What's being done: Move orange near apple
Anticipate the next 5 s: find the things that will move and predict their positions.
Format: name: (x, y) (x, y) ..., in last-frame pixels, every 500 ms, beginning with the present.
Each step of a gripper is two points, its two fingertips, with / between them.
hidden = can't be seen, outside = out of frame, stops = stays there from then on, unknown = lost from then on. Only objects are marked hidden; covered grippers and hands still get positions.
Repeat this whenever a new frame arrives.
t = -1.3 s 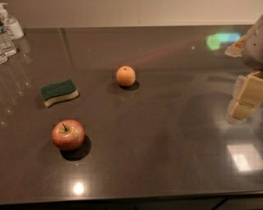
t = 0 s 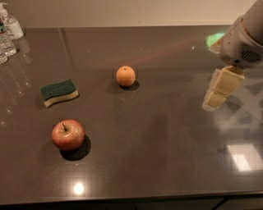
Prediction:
robot gripper: (207, 108)/(210, 49) (190, 100)/(195, 47) (173, 96)/(179, 48) (159, 96)/(166, 51) (145, 96)/(153, 54) (139, 94)/(148, 54) (135, 92)/(144, 54) (131, 91)/(141, 54) (128, 90)/(138, 55) (125, 89)/(134, 59) (124, 84)/(127, 68)

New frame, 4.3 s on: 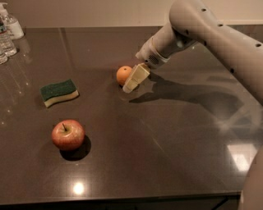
orange: (126, 76) (126, 76) (126, 79) (126, 83) (126, 88) (116, 100) (106, 112) (101, 119) (101, 123) (102, 125) (103, 124)
robot gripper: (126, 90)/(136, 56) (124, 86)/(129, 65) (124, 88)/(127, 70) (125, 93)/(126, 75) (126, 98)/(126, 79) (117, 111)/(115, 91) (108, 124)/(104, 103) (104, 131)/(99, 109) (103, 135)/(98, 113) (104, 138)/(99, 115) (106, 138)/(101, 115)

